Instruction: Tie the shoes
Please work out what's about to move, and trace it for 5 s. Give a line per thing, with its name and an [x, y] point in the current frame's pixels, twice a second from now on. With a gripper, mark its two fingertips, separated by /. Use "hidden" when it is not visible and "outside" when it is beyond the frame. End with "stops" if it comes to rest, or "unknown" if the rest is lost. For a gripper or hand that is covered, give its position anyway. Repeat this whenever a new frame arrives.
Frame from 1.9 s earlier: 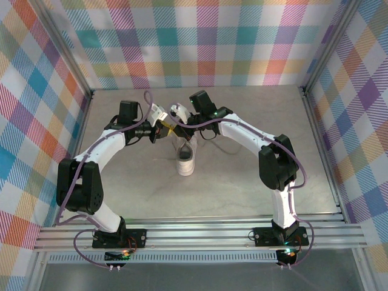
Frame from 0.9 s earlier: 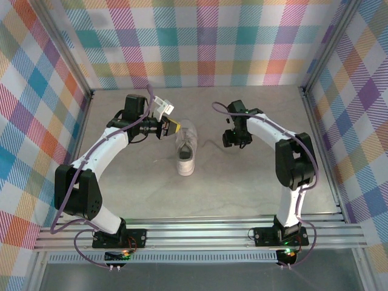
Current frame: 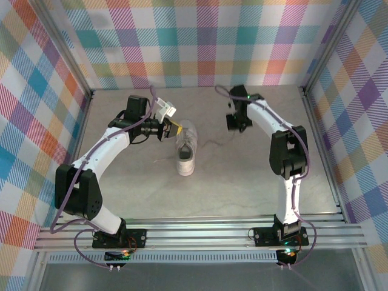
beige shoelace: [195, 141] [182, 136] [181, 136] [179, 138] [179, 138] [179, 138] [178, 139] [178, 139] [181, 139] [187, 139] [192, 139]
robot's left gripper: [182, 129]/[182, 129] [184, 135]/[184, 135] [184, 135]/[184, 135] [181, 127]/[181, 127] [181, 126]/[181, 126] [181, 124]/[181, 124] [154, 118]/[162, 119] [150, 134]/[158, 135] [152, 136]/[152, 136] [142, 114]/[142, 114] [198, 146]/[198, 146]
robot's right gripper: [234, 128]/[234, 128] [163, 98]/[163, 98] [158, 101]/[166, 99] [201, 109]/[210, 107] [184, 137]/[189, 127] [177, 130]/[177, 129] [178, 129]/[178, 129] [179, 131]/[179, 131] [180, 126]/[180, 126] [179, 122]/[179, 122] [182, 121]/[182, 120]

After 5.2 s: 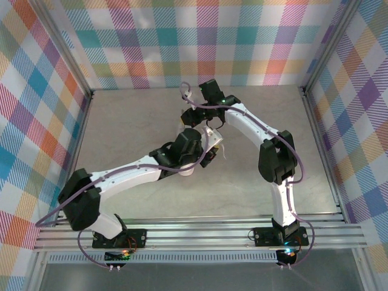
beige shoelace: [194, 139] [193, 141] [189, 142] [184, 143] stops
robot's left gripper: [217, 146]/[217, 146] [221, 146]/[227, 154] [185, 119]/[195, 127] [168, 120]/[175, 120] [176, 123]/[181, 123] [179, 123]/[179, 123] [178, 125]/[178, 125] [178, 127]/[178, 127] [177, 128]/[177, 128] [171, 129]/[171, 129] [169, 137]/[169, 137]
robot's right gripper: [181, 121]/[181, 121] [180, 122]/[180, 122] [182, 128]/[182, 128] [178, 131]/[178, 131] [177, 131]/[177, 131] [177, 137]/[179, 131] [190, 119]/[195, 117] [183, 134]/[188, 134] [185, 136]/[189, 136] [189, 134]/[189, 134] [189, 130]/[189, 130]

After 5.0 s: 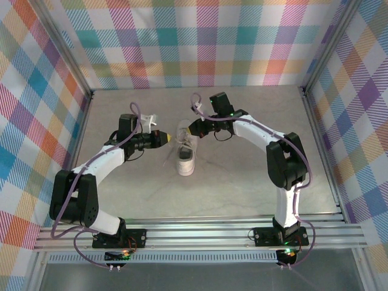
robot's left gripper: [169, 137]/[169, 137] [160, 147]/[160, 147] [156, 147]/[156, 147] [154, 150]/[154, 150] [160, 139]/[165, 143] [185, 145]/[188, 151] [188, 144]/[188, 147] [182, 141]/[182, 141] [182, 134]/[182, 135] [184, 130]/[186, 136] [181, 129]/[184, 137]

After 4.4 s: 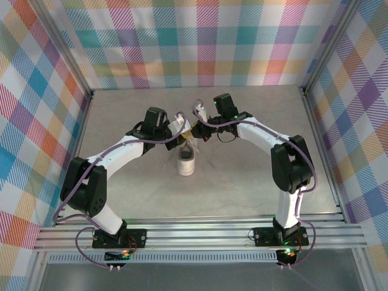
robot's right gripper: [189, 132]/[189, 132] [189, 134]/[189, 134] [189, 135]/[189, 135] [188, 136]/[188, 136] [188, 137]/[188, 137] [189, 138]/[190, 135] [190, 123]/[193, 123] [188, 132]/[189, 133] stops

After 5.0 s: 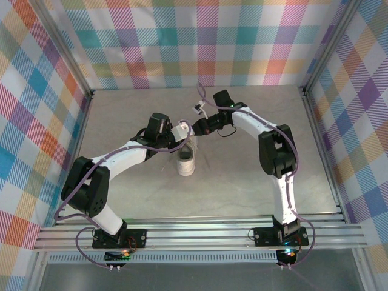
robot's left gripper: [186, 134]/[187, 137] [178, 130]/[182, 137] [162, 132]/[168, 139] [166, 141]/[171, 148] [167, 136]/[171, 145] [172, 133]/[175, 142] [173, 143]/[173, 143] [166, 141]/[166, 141] [198, 159]/[198, 159] [203, 152]/[210, 161] [180, 129]/[198, 140]
robot's right gripper: [189, 133]/[189, 133] [190, 132]/[190, 132] [189, 133]/[189, 133] [190, 134]/[190, 134] [191, 133]/[191, 133] [189, 132]/[189, 132] [190, 130]/[190, 130] [188, 125]/[188, 125] [177, 125]/[177, 125] [174, 124]/[174, 124] [174, 124]/[174, 124]

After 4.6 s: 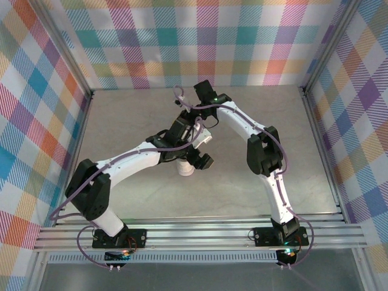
robot's left gripper: [199, 146]/[212, 160] [169, 127]/[187, 134] [164, 131]/[174, 130] [174, 127]/[177, 126] [175, 125]/[176, 125] [174, 128]/[174, 128] [174, 127]/[174, 127] [173, 124]/[173, 124] [168, 125]/[168, 125] [159, 127]/[159, 127] [150, 137]/[150, 137]
robot's right gripper: [174, 125]/[174, 124] [174, 124]/[174, 124] [173, 123]/[173, 123] [174, 122]/[175, 121] [178, 128]/[182, 123] [196, 158]/[200, 152] [193, 159]/[197, 151] [195, 157]/[195, 157] [201, 148]/[201, 148] [211, 146]/[211, 146] [210, 146]/[210, 146]

